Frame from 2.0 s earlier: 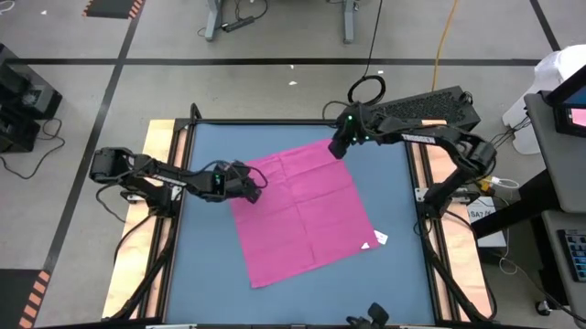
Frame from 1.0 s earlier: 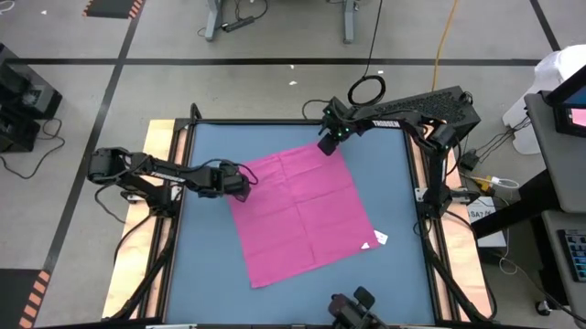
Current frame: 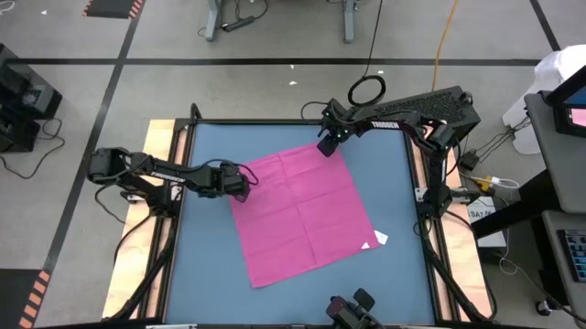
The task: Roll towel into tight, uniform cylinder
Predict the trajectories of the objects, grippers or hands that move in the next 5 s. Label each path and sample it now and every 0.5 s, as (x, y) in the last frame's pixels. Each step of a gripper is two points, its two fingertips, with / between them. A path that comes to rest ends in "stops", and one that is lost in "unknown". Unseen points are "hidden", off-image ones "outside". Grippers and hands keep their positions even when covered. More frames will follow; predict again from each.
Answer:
robot's left gripper: (227, 177)/(237, 183) (227, 175)/(237, 181) (227, 174)/(237, 180) (227, 174)/(237, 181) (223, 170)/(234, 175) (217, 164)/(229, 168) (224, 168)/(232, 171) (227, 168)/(232, 170) (229, 163)/(234, 165) (222, 159)/(232, 162) (228, 162)/(232, 164)
robot's right gripper: (327, 142)/(331, 138) (328, 145)/(332, 141) (329, 143)/(334, 138) (329, 144)/(331, 142) (332, 142)/(332, 142) (332, 146)/(332, 146) (333, 146)/(333, 146) (334, 147)/(334, 147) (339, 152)/(339, 152) stops

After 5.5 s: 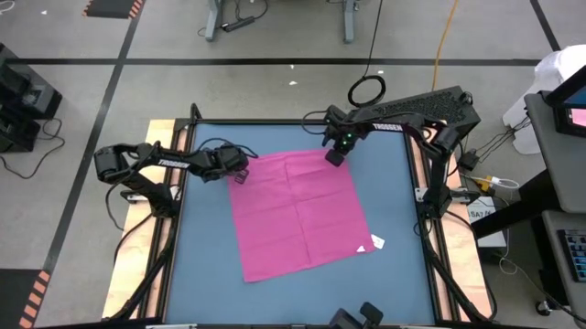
pink towel: (297, 211) (303, 209) (306, 206) (307, 215) (308, 227) (308, 230) stops
robot's left gripper: (229, 162)/(230, 162) (239, 153)/(239, 153) (245, 149)/(245, 149) (251, 176)/(251, 176) (252, 196)/(252, 196) (250, 214)/(250, 214) (251, 225)/(251, 225) (253, 234)/(253, 234) (251, 241)/(251, 241) (251, 245)/(251, 245) (249, 250)/(249, 250)
robot's right gripper: (338, 152)/(338, 151) (349, 145)/(349, 145) (359, 146)/(359, 145) (366, 171)/(366, 171) (369, 193)/(369, 192) (370, 208)/(370, 208) (369, 219)/(369, 219) (369, 225)/(369, 225) (371, 233)/(371, 233) (371, 241)/(371, 241) (370, 246)/(370, 245)

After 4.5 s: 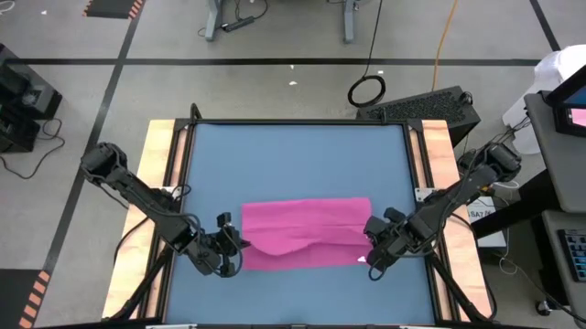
robot's left gripper: (251, 245)/(251, 245) (249, 250)/(249, 250) (250, 250)/(250, 250) (248, 242)/(248, 242) (248, 230)/(248, 230) (244, 214)/(244, 214) (246, 224)/(246, 224) (248, 232)/(248, 232) (250, 234)/(250, 234) stops
robot's right gripper: (371, 241)/(371, 241) (370, 246)/(370, 245) (372, 251)/(373, 250) (373, 257)/(374, 256) (374, 250)/(374, 249) (372, 234)/(372, 233) (372, 244)/(373, 243) (375, 254)/(375, 253) (373, 267)/(374, 266) (373, 271)/(374, 270) (372, 277)/(375, 269)

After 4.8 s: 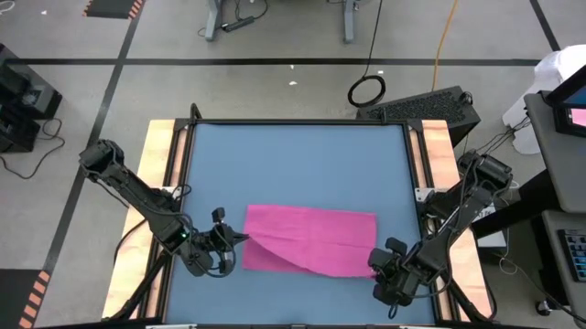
robot's left gripper: (249, 237)/(249, 237) (249, 237)/(249, 238) (248, 241)/(249, 246) (242, 249)/(242, 258) (241, 257)/(241, 266) (243, 259)/(243, 267) (248, 255)/(248, 260) (246, 254)/(246, 268) (255, 239)/(253, 253) (246, 251)/(245, 263) (246, 255)/(244, 267)
robot's right gripper: (373, 276)/(374, 270) (373, 278)/(375, 269) (374, 282)/(376, 273) (377, 290)/(377, 282) (375, 291)/(375, 281) (374, 288)/(374, 278) (372, 281)/(372, 270) (366, 281)/(366, 270) (374, 240)/(374, 229) (371, 276)/(370, 265) (371, 287)/(370, 277)

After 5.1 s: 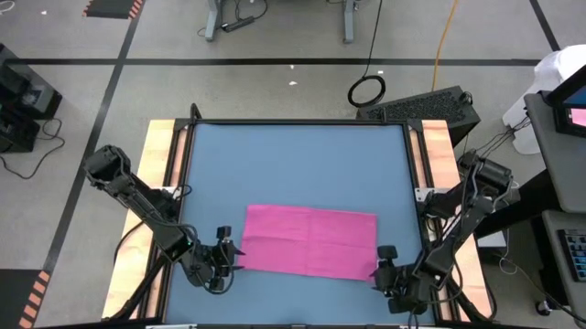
robot's left gripper: (246, 256)/(244, 268) (245, 256)/(244, 268) (241, 252)/(239, 264) (242, 260)/(240, 271) (242, 263)/(240, 274) (241, 266)/(241, 267) (246, 252)/(246, 253) (252, 208)/(252, 208) (252, 197)/(252, 197) (249, 214)/(249, 215) (250, 229)/(250, 230)
robot's right gripper: (373, 288)/(371, 278) (372, 284)/(371, 278) (373, 281)/(373, 280) (374, 279)/(374, 279) (374, 279)/(374, 279) (374, 279)/(374, 279) (378, 263)/(378, 263) (386, 229)/(386, 229) (389, 212)/(389, 211) (386, 232)/(386, 231) (384, 247)/(384, 247)

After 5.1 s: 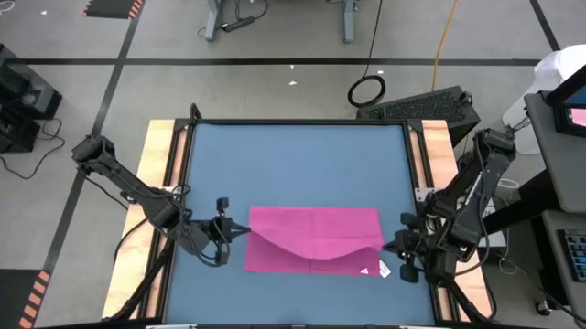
robot's left gripper: (251, 230)/(251, 230) (251, 238)/(250, 238) (251, 241)/(251, 241) (248, 244)/(248, 245) (246, 253)/(246, 254) (246, 255)/(246, 255) (247, 255)/(246, 255) (247, 259)/(246, 263) (249, 253)/(248, 260) (271, 232)/(271, 238) (279, 218)/(280, 223)
robot's right gripper: (383, 248)/(383, 248) (380, 262)/(380, 262) (379, 267)/(379, 267) (379, 269)/(379, 268) (378, 273)/(378, 272) (378, 277)/(378, 274) (379, 282)/(379, 272) (377, 281)/(377, 270) (372, 276)/(373, 265) (347, 250)/(348, 241) (326, 228)/(327, 228)

